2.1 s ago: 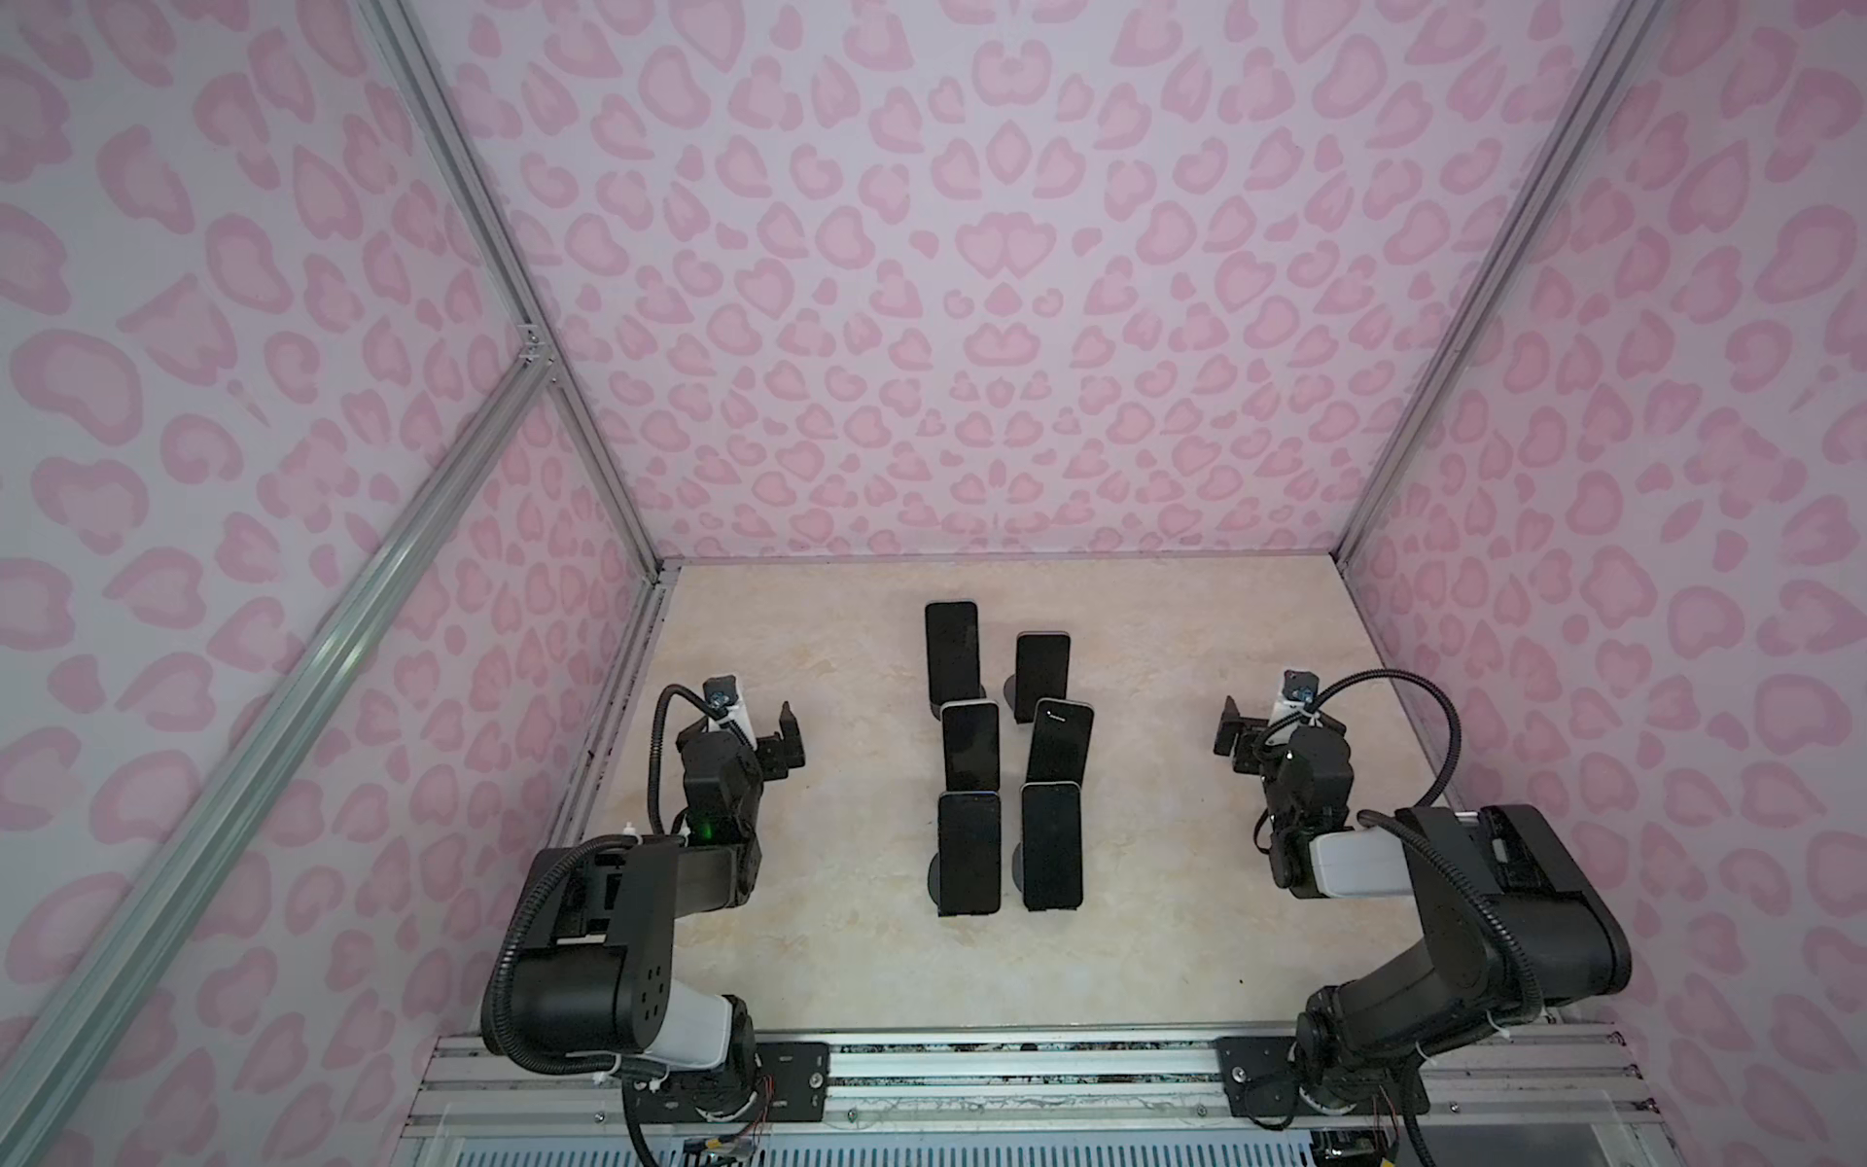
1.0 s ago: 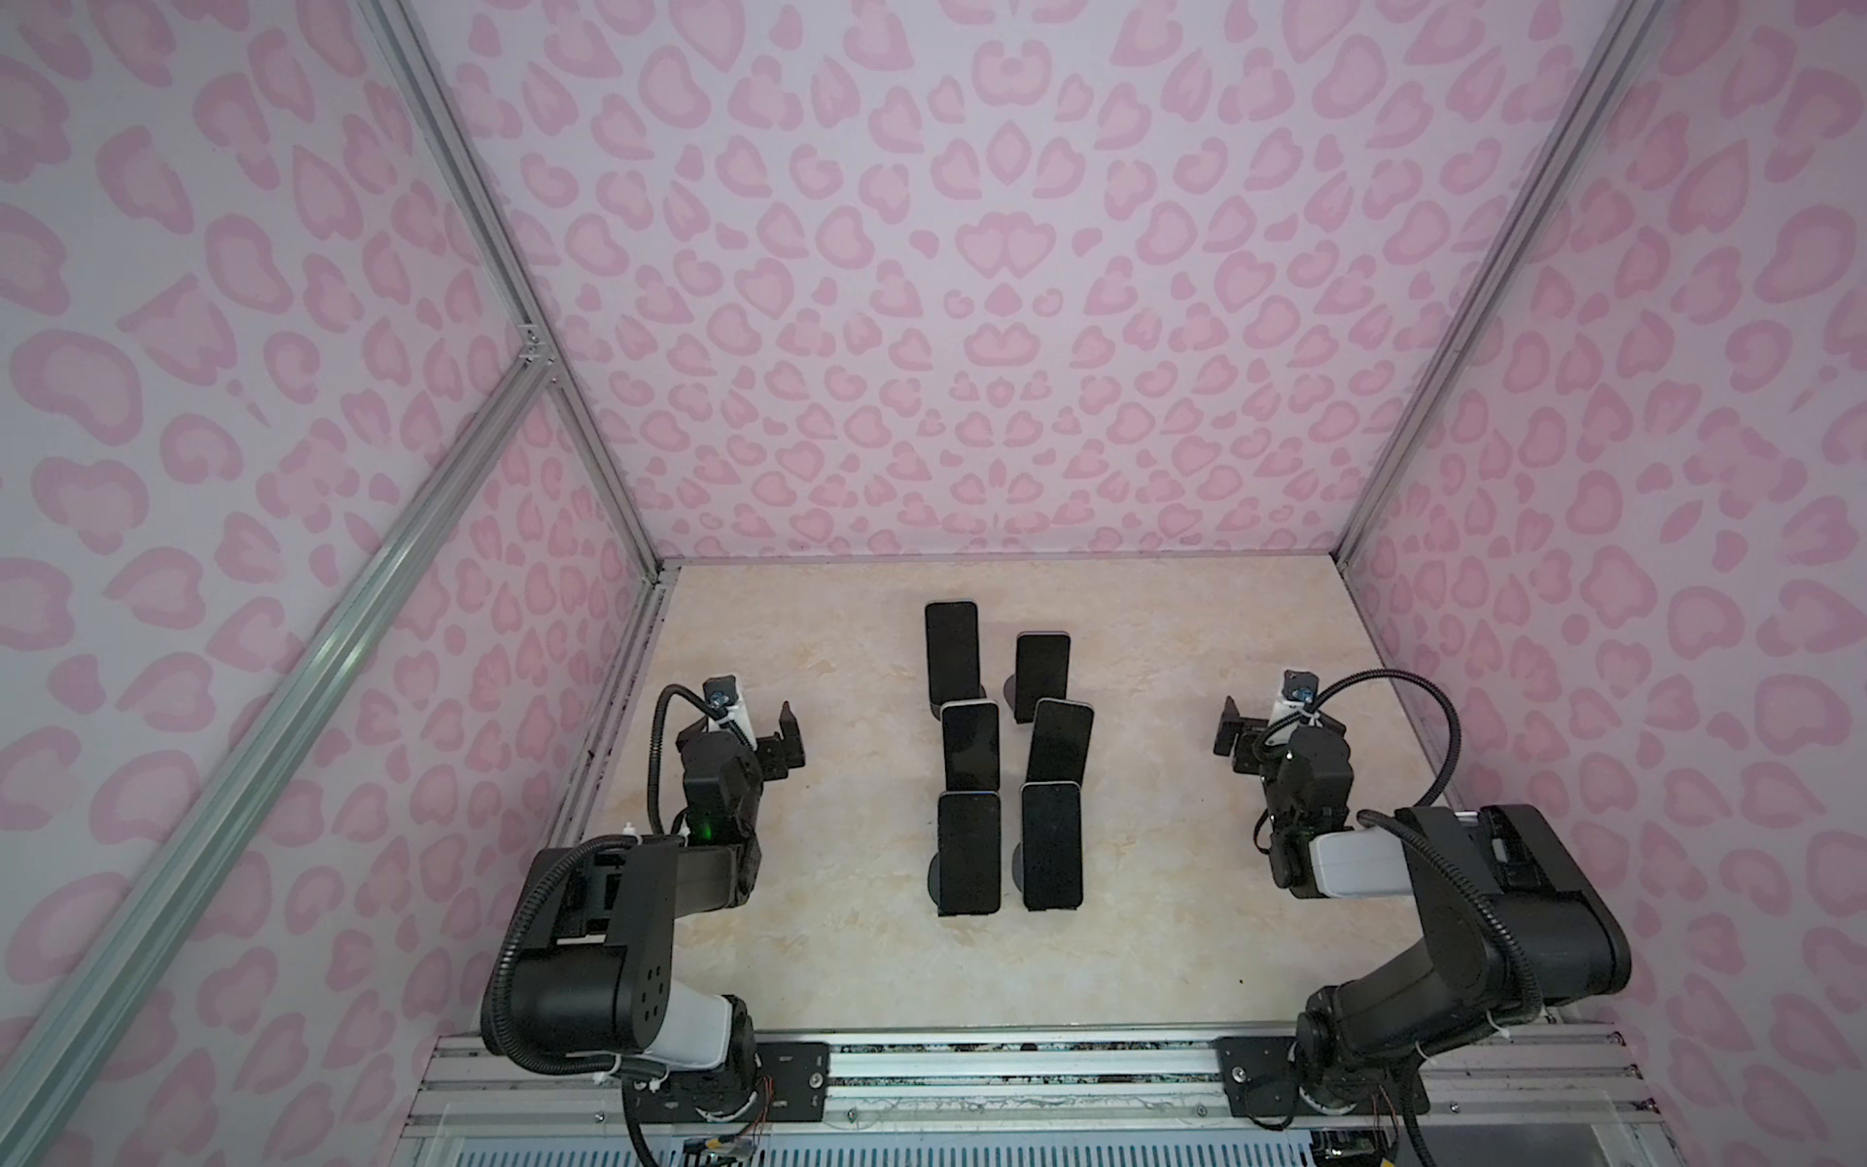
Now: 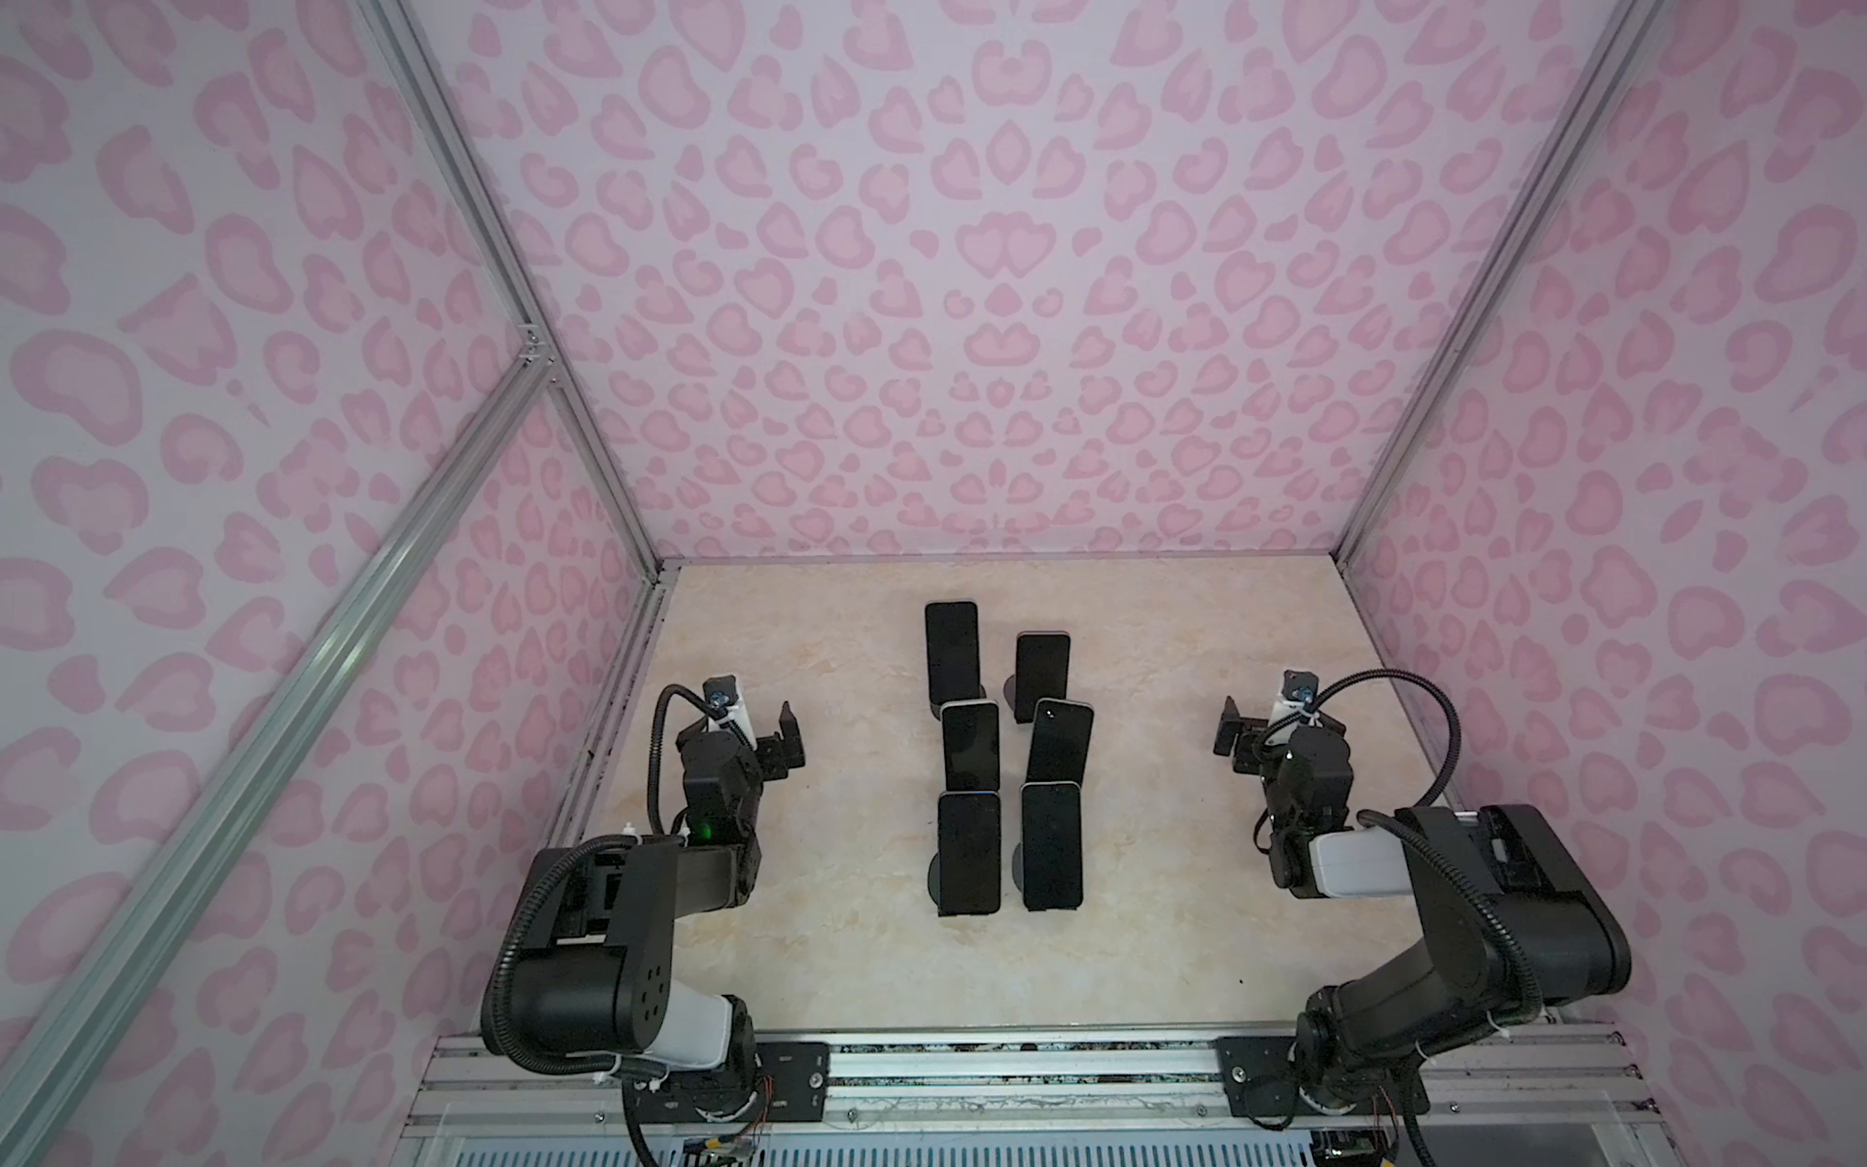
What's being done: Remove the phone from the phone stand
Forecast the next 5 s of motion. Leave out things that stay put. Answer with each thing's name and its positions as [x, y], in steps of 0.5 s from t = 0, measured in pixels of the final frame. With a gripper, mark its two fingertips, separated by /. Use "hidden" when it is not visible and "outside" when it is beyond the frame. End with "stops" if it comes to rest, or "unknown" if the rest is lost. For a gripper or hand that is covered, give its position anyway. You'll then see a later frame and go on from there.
robot's left gripper: [716, 715]/[787, 707] [716, 715]/[787, 707] [716, 715]/[787, 707] [716, 715]/[787, 707] [711, 692]/[785, 685] [670, 596]/[741, 568] [713, 690]/[764, 646] [725, 701]/[771, 654] [761, 715]/[797, 663] [811, 708]/[841, 654] [833, 719]/[866, 667]
robot's right gripper: [1230, 700]/[1305, 707] [1230, 700]/[1305, 707] [1229, 700]/[1305, 707] [1230, 700]/[1306, 707] [1243, 684]/[1323, 695] [1267, 563]/[1359, 587] [1235, 666]/[1312, 691] [1265, 690]/[1314, 724] [1211, 700]/[1263, 717] [1209, 713]/[1269, 727] [1217, 725]/[1285, 743]

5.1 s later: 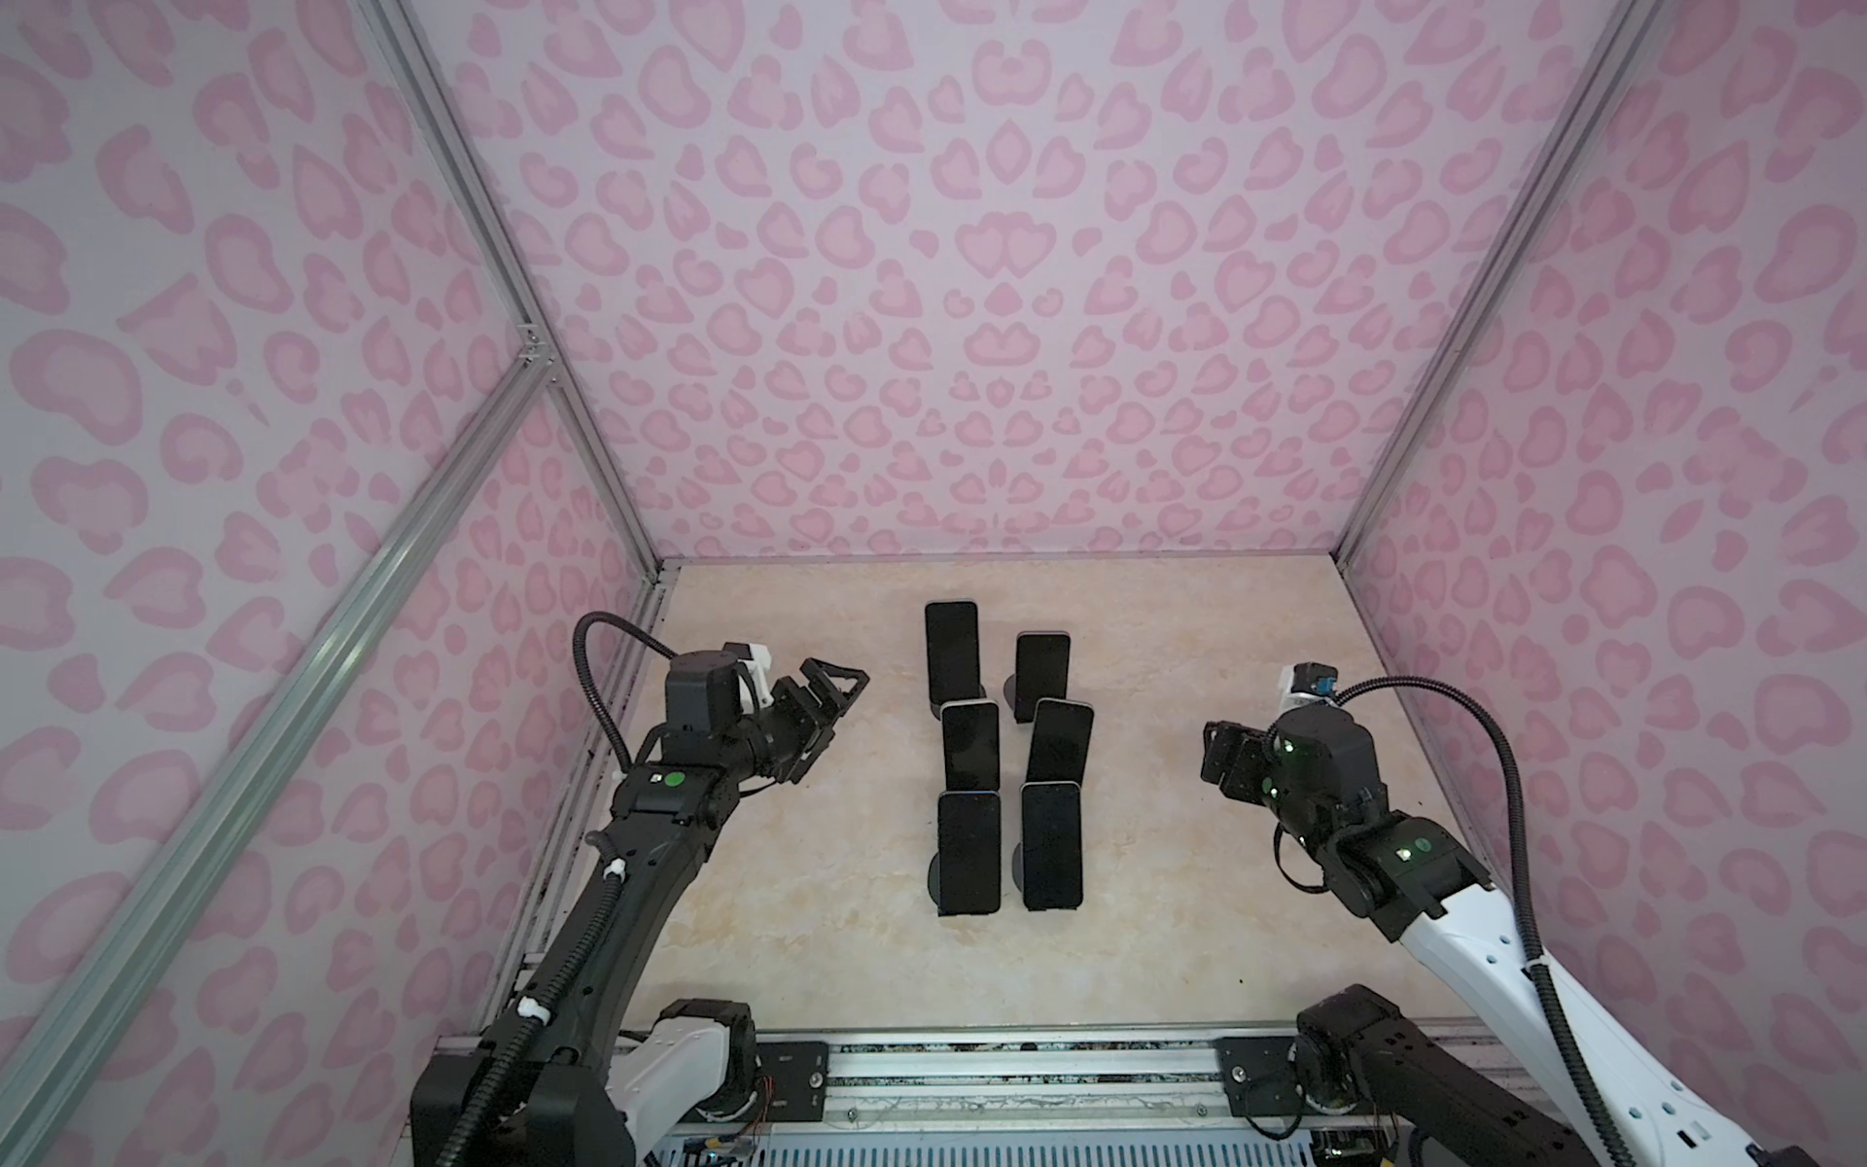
robot's left gripper: [833, 729]/[866, 677] [822, 753]/[856, 704] [822, 763]/[859, 713] stops
robot's right gripper: [1206, 728]/[1272, 743] [1136, 749]/[1204, 754] [1077, 756]/[1155, 754] [1020, 783]/[1098, 776] [1012, 783]/[1090, 779] [1011, 790]/[1088, 786] stops

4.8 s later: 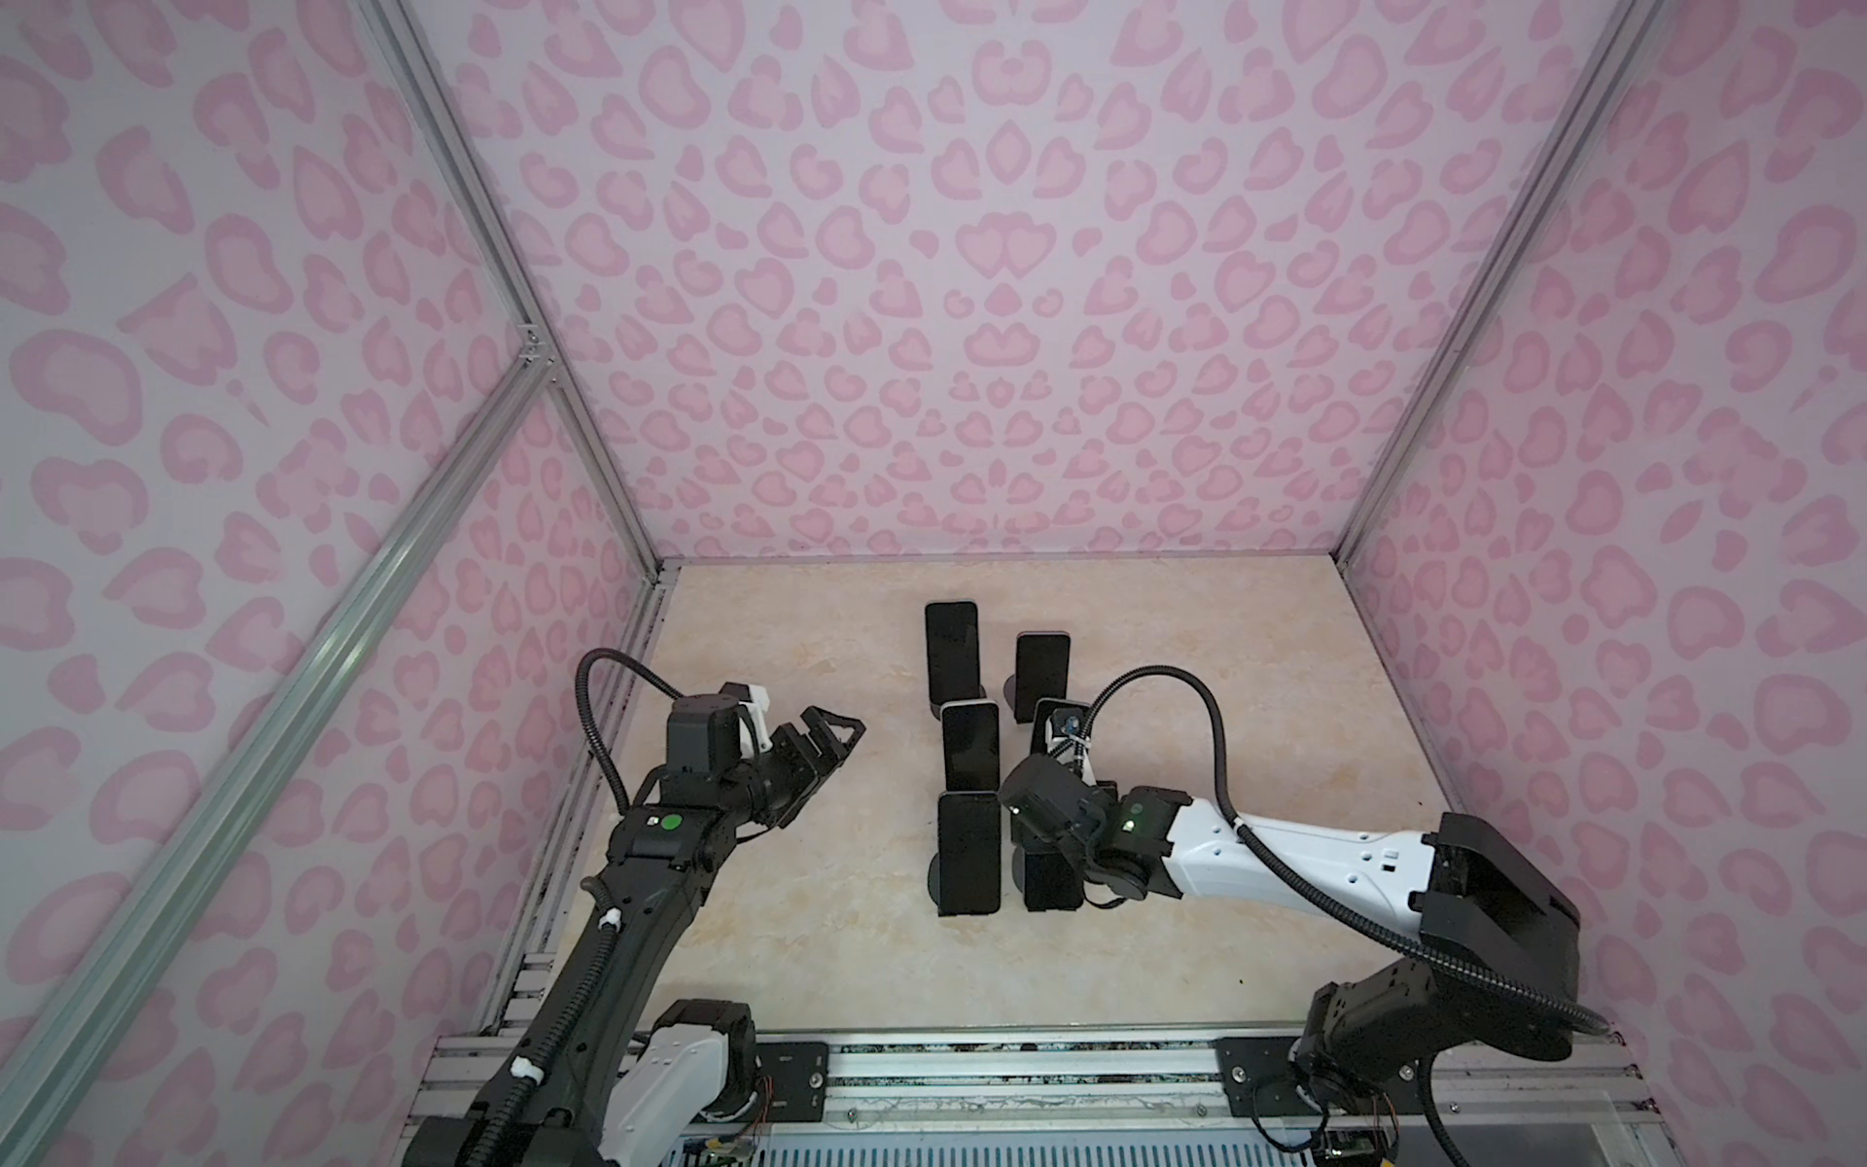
black smartphone: [1053, 846] [1056, 843] [1061, 835] [1083, 819] [1145, 791] [1183, 777] [1173, 752] [1159, 722] [1152, 705] stops
robot's left gripper: [821, 773]/[862, 726] [821, 766]/[861, 719] [820, 761]/[861, 714] [824, 757]/[863, 710] [831, 743]/[869, 699] [831, 746]/[869, 703] [836, 751]/[875, 707] [841, 745]/[879, 701] [843, 715]/[880, 668] [836, 684]/[880, 644] [834, 688]/[881, 647]
robot's right gripper: [1019, 797]/[1077, 794] [1021, 795]/[1077, 790] [1026, 793]/[1082, 787] [1045, 769]/[1102, 764] [1129, 738]/[1186, 741] [1165, 730]/[1219, 739] [1145, 705]/[1194, 711] [1130, 687]/[1176, 689] [1125, 672]/[1170, 676] stops

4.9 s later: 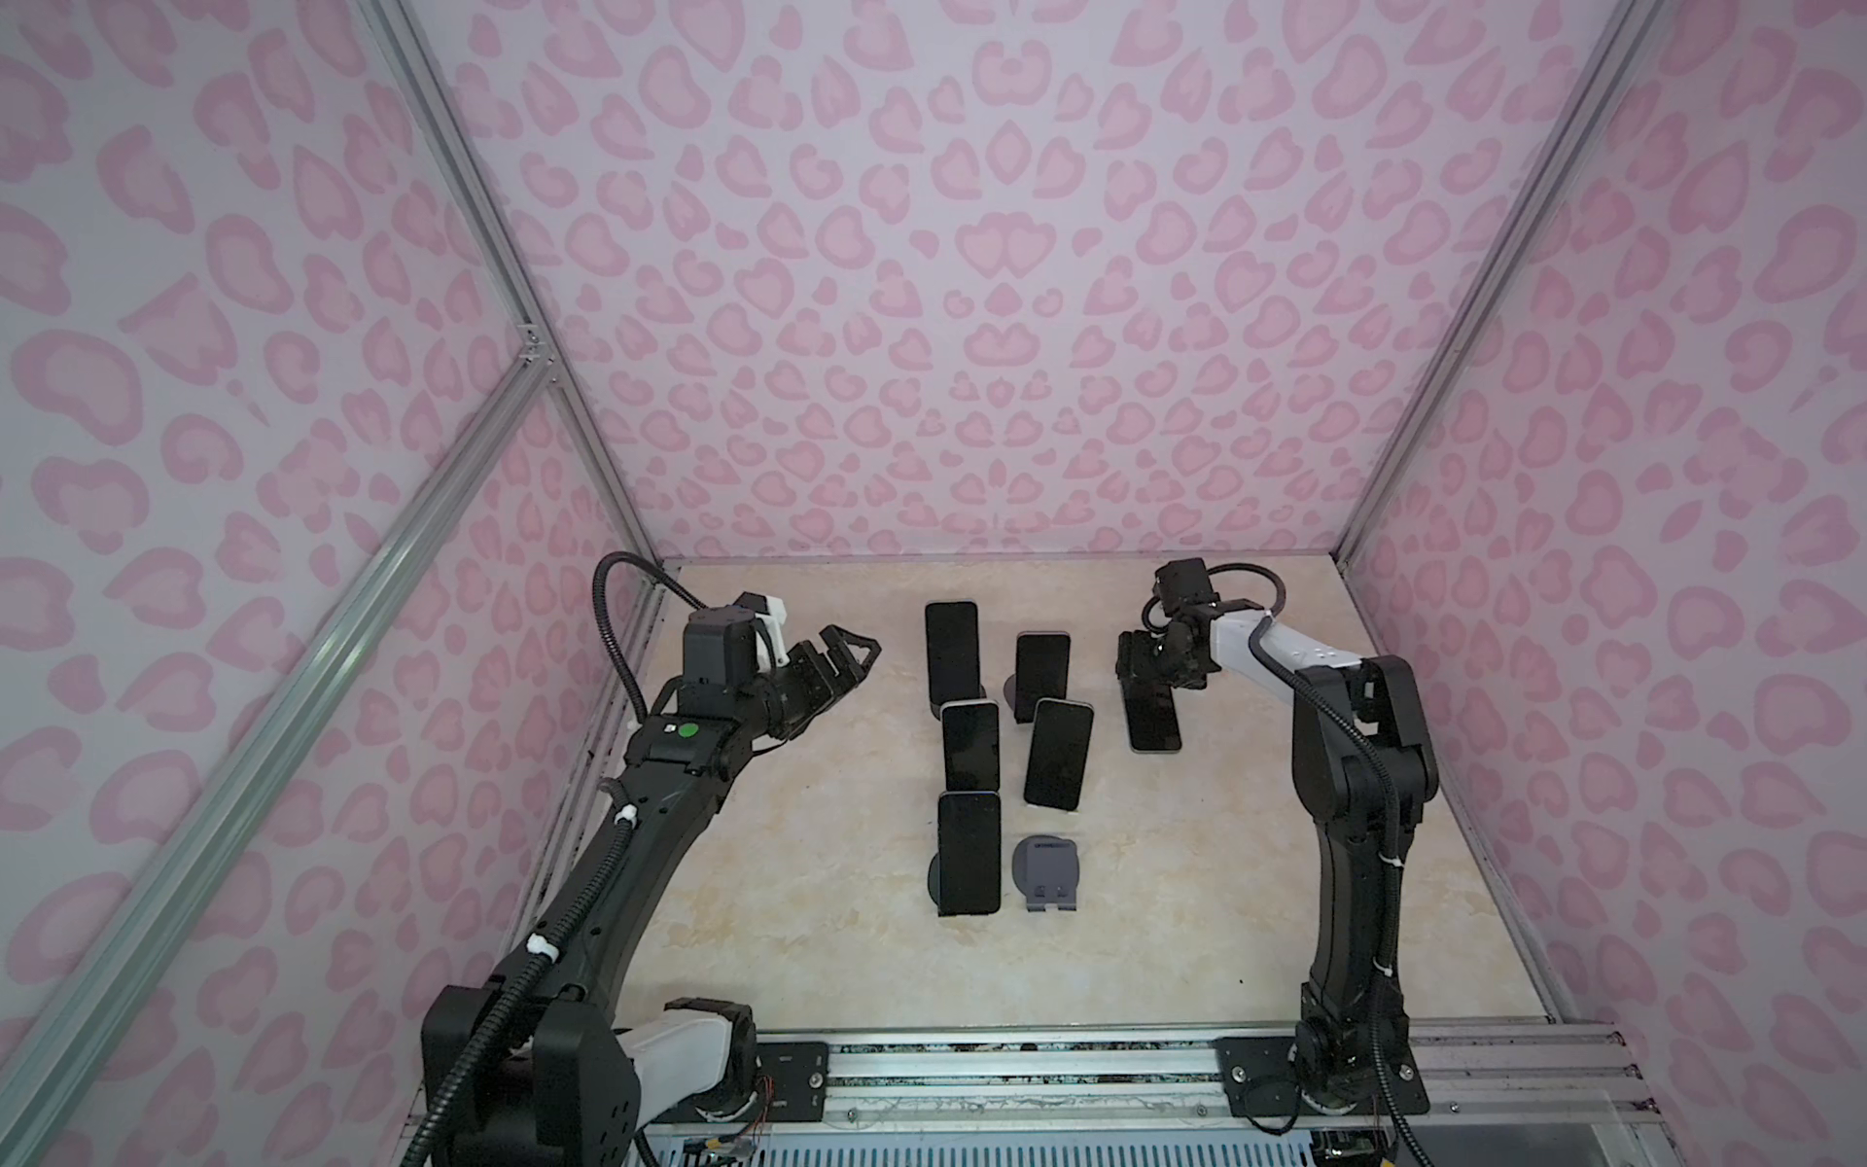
robot's left gripper: [831, 688]/[878, 647] [838, 645]/[886, 606] [856, 644]/[903, 613] [845, 665]/[896, 632] [843, 661]/[898, 626] [839, 624]/[898, 593] [831, 651]/[886, 612] [809, 682]/[864, 642] [788, 695]/[839, 648] stops
robot's right gripper: [1117, 668]/[1165, 674] [1140, 602]/[1196, 612] [1156, 635]/[1215, 648] [1157, 640]/[1215, 652] [1174, 643]/[1230, 660] [1182, 640]/[1237, 660] [1169, 693]/[1237, 707] [1107, 722]/[1179, 730] [976, 768]/[1057, 763] [926, 791]/[1008, 785] [925, 795]/[1006, 791]

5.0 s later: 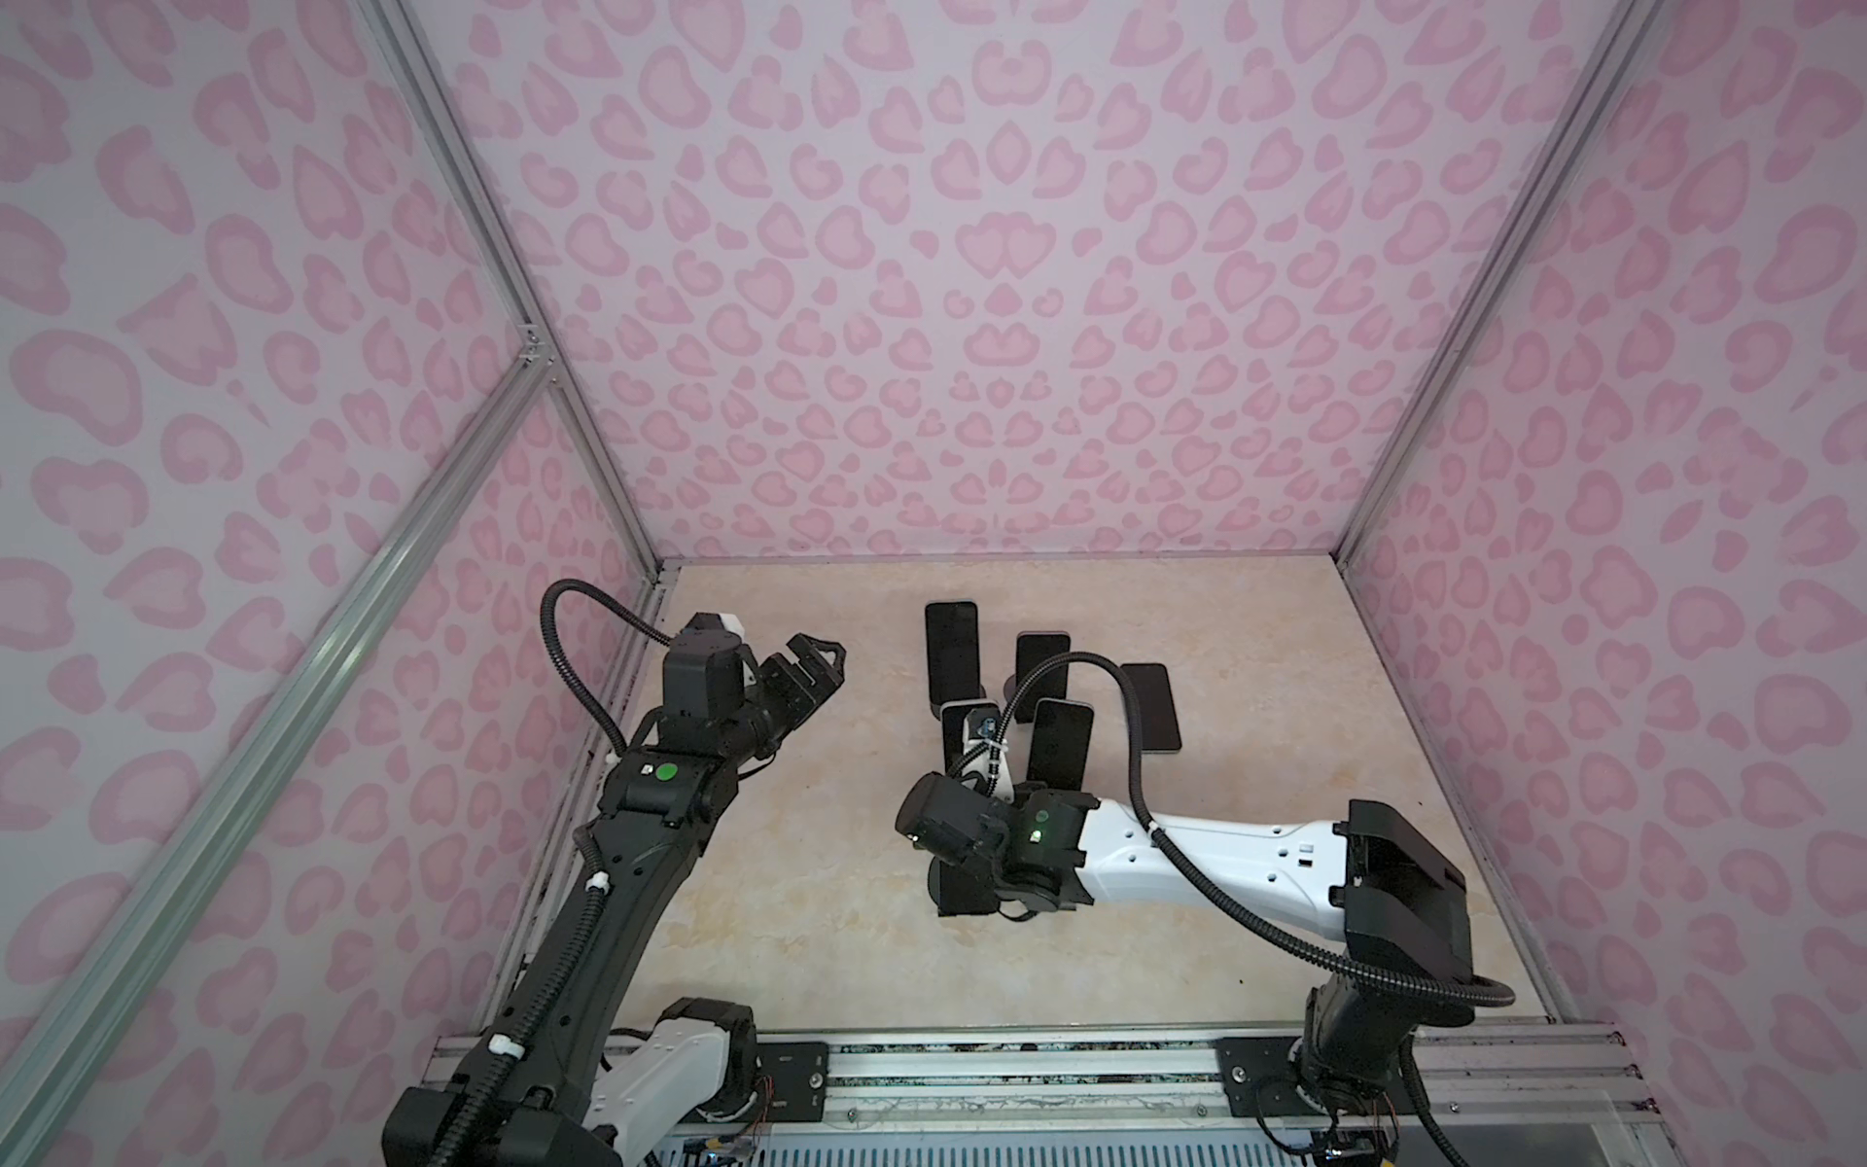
black smartphone: [969, 852] [969, 852] [969, 852] [969, 852] [969, 847] [1013, 825] [1064, 800] [1169, 764] [1222, 743] [1257, 722] [1254, 694]
robot's left gripper: [795, 698]/[842, 649] [800, 699]/[846, 650] [801, 698]/[848, 650] [803, 698]/[850, 650] [817, 694]/[862, 648] [848, 681]/[896, 644] [861, 666]/[911, 632] [904, 638]/[958, 613] [944, 652]/[996, 637] [931, 654]/[984, 644] [895, 645]/[954, 635]
robot's right gripper: [926, 796]/[1007, 792] [934, 802]/[1005, 799] [935, 804]/[999, 802] [934, 808]/[992, 804] [929, 806]/[988, 798] [965, 784]/[1025, 774] [1021, 753]/[1083, 744] [1144, 715]/[1206, 715] [1199, 692]/[1260, 696] [1231, 676]/[1291, 680] [1225, 643]/[1282, 645]

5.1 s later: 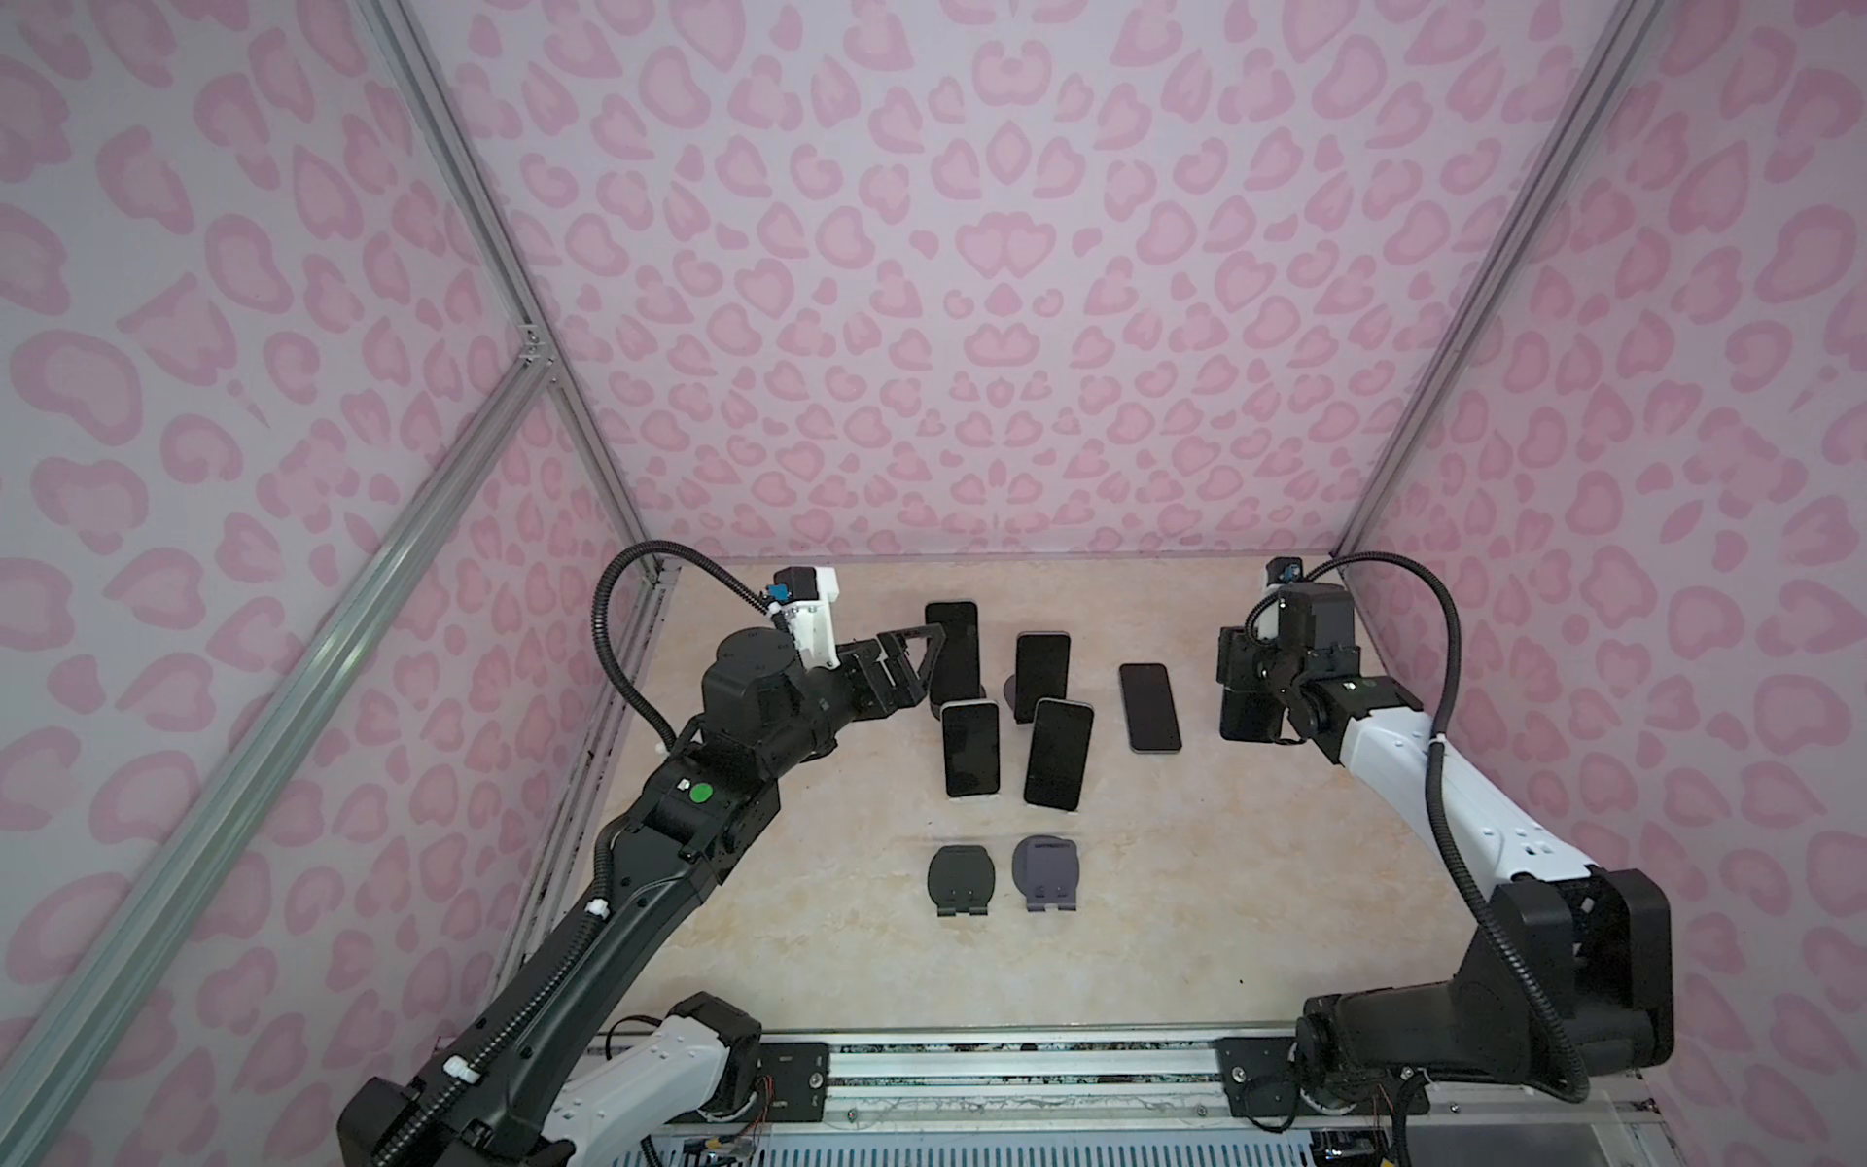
black smartphone: [1251, 689] [1242, 690] [1230, 691] [1218, 694] stops
robot's left gripper: [880, 643]/[940, 631] [853, 642]/[913, 619] [847, 647]/[904, 620] [852, 651]/[906, 621] [853, 651]/[906, 621] [854, 652]/[906, 621] [858, 654]/[909, 623] [853, 652]/[905, 621] [829, 647]/[891, 620] [838, 723]/[910, 703] [846, 809]/[926, 797]
robot's right gripper: [1223, 641]/[1280, 642] [1218, 647]/[1271, 645] [1198, 661]/[1245, 656] [1183, 659]/[1228, 657] [1177, 675]/[1221, 676] [1175, 670]/[1219, 672] [1173, 672]/[1221, 674] [1174, 668]/[1223, 673] [1196, 646]/[1259, 658] [1162, 731]/[1226, 738] [1175, 738]/[1241, 747]

